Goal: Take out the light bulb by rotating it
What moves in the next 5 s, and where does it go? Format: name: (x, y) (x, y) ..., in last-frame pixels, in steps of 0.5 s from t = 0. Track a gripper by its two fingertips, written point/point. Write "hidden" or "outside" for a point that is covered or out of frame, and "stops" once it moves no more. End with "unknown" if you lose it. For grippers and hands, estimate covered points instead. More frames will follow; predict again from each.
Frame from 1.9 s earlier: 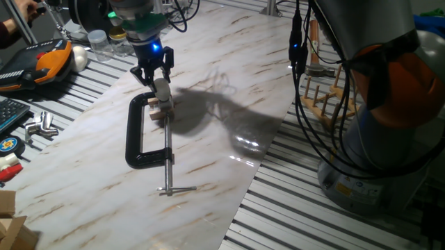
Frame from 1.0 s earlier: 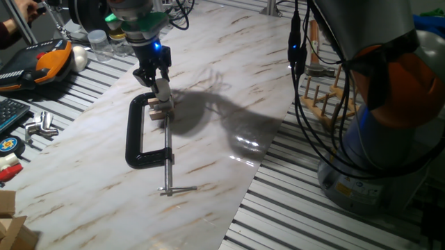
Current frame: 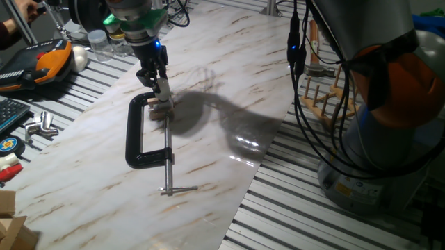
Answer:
gripper: (156, 90)/(163, 80) (157, 90)/(162, 80) (157, 90)/(161, 80) (158, 90)/(160, 80) (158, 90)/(160, 80) (158, 90)/(160, 80) (158, 90)/(160, 80) (158, 91)/(160, 78) (156, 89)/(160, 74) (153, 84)/(159, 69) (152, 82)/(160, 67)

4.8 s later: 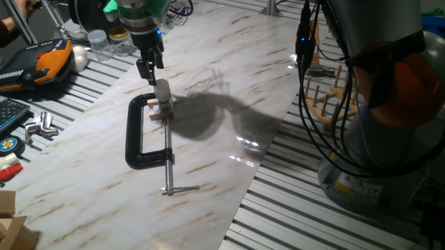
gripper: (152, 82)/(159, 68) (151, 81)/(160, 68) (154, 78)/(159, 73) stops

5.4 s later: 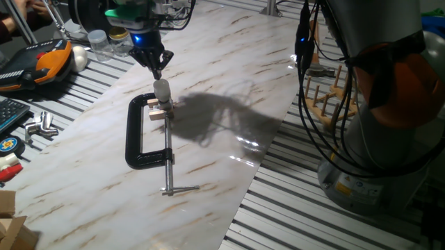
gripper: (157, 76)/(157, 76) (158, 76)/(158, 76) (158, 76)/(158, 76) (158, 76)/(158, 76) (158, 76)/(159, 77) (157, 73)/(160, 80) (157, 67)/(159, 81) (159, 64)/(156, 82) (161, 67)/(156, 85) (161, 69)/(157, 87) (162, 71)/(157, 89)

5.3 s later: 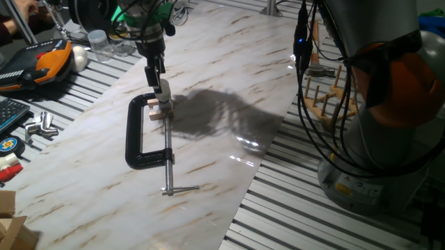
gripper: (162, 72)/(158, 90) (162, 74)/(159, 92) (162, 78)/(160, 93) (163, 78)/(161, 93) (163, 79)/(161, 93) (163, 82)/(162, 92) stops

